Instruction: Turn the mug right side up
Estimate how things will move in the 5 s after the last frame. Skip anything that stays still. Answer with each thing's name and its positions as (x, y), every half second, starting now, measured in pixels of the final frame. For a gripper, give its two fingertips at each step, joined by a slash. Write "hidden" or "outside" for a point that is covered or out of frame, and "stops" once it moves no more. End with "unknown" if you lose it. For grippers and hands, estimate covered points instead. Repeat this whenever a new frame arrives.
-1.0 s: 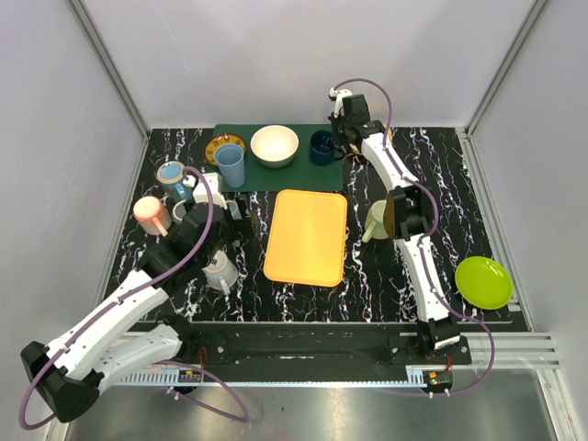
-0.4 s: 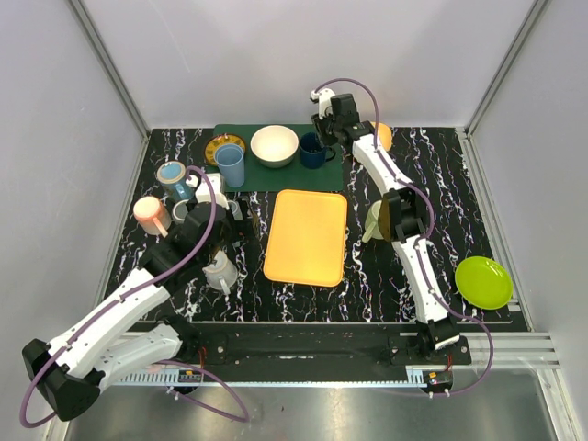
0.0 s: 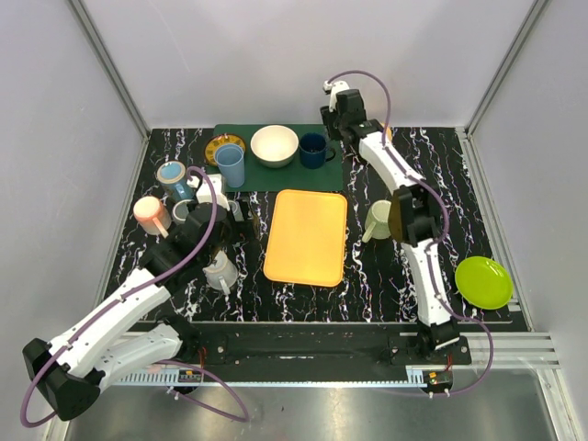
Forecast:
dark blue mug: (314, 151) (313, 149) (312, 147) (312, 144) (312, 140) (312, 139) (312, 139) (312, 139) (312, 139) hidden hidden
light blue plastic cup: (231, 165) (231, 165) (231, 165) (231, 165) (231, 165) (231, 165) (231, 165) (231, 165) (231, 165) (264, 157) (298, 149)
robot's left gripper: (224, 220)/(257, 218) (229, 226)/(261, 223) (227, 226)/(259, 223) (226, 226)/(258, 224) (226, 226)/(258, 224) (223, 225)/(256, 223) (211, 177)/(243, 166) (200, 164)/(226, 151) (205, 171)/(224, 162) (218, 163)/(219, 163) (269, 122)/(270, 121)
robot's right gripper: (326, 131)/(338, 128) (303, 173)/(303, 173) (300, 169)/(300, 169) (308, 165)/(308, 165) (312, 158)/(312, 158) (314, 161)/(318, 162) (307, 147)/(316, 150) (300, 154)/(311, 158) (313, 160)/(325, 163) (327, 163)/(340, 166) (320, 156)/(347, 159)

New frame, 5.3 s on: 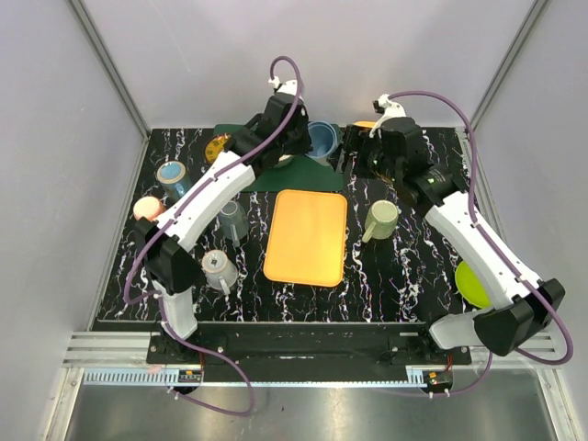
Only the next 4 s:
light blue plastic cup: (322, 143) (335, 168) (356, 167) (369, 137) (345, 139) (322, 157) stops
robot's left gripper: (309, 140)/(310, 140) (333, 169)/(334, 169) (302, 164)/(338, 168) (240, 175)/(275, 171) (224, 232)/(255, 228) (225, 239)/(256, 235) (221, 234)/(252, 230) (220, 232)/(253, 228) (227, 234)/(257, 225)
robot's right gripper: (329, 157)/(357, 160) (342, 168)/(362, 169) (364, 176)/(365, 176) (404, 131)/(405, 132) (348, 139)/(349, 139) (333, 153)/(348, 156) (338, 127)/(359, 131) (351, 204)/(373, 204) (369, 225)/(396, 227)

